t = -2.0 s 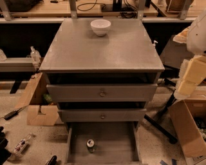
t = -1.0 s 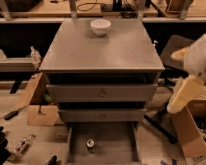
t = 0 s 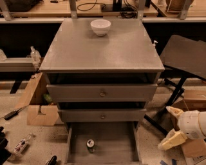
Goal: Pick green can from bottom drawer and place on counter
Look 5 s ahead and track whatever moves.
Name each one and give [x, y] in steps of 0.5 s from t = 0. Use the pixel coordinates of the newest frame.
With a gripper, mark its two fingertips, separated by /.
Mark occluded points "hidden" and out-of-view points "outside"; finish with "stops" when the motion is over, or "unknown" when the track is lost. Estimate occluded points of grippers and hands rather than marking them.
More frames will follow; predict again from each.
white gripper with yellow fingers: [159, 148]/[167, 108] [154, 148]/[161, 110] [148, 148]/[156, 112] [142, 148]/[150, 116] [137, 151]/[144, 120] [130, 154]/[136, 124] [119, 154]/[125, 126] [111, 155]/[117, 128] [105, 155]/[111, 129] [98, 157]/[104, 131] [91, 159]/[98, 133]

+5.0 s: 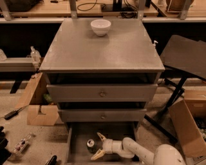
green can: [91, 146] [91, 146] [90, 146] [90, 146] [89, 147] [94, 144] [99, 142] [103, 137] [107, 131] [109, 125] [109, 117]
white gripper with yellow fingers: [91, 159]/[98, 133] [86, 153]/[90, 137] [84, 150]/[87, 138] [84, 149]/[86, 139] [84, 150]/[86, 139] [89, 147]/[91, 135] [93, 145]/[95, 133] [96, 141]/[99, 128] [99, 133]/[102, 121] [101, 126]/[105, 114] [100, 119]/[105, 107]

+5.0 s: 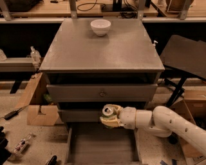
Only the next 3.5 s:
green can: [109, 117] [110, 101] [110, 81] [109, 60] [108, 38] [116, 37] [124, 46] [124, 47]
white gripper with yellow fingers: [100, 119]/[105, 107] [101, 102]/[106, 90] [100, 81]/[106, 70] [98, 58]/[105, 48] [97, 36]/[104, 26] [106, 34]/[113, 27] [116, 42]/[124, 37] [116, 42]/[123, 38]

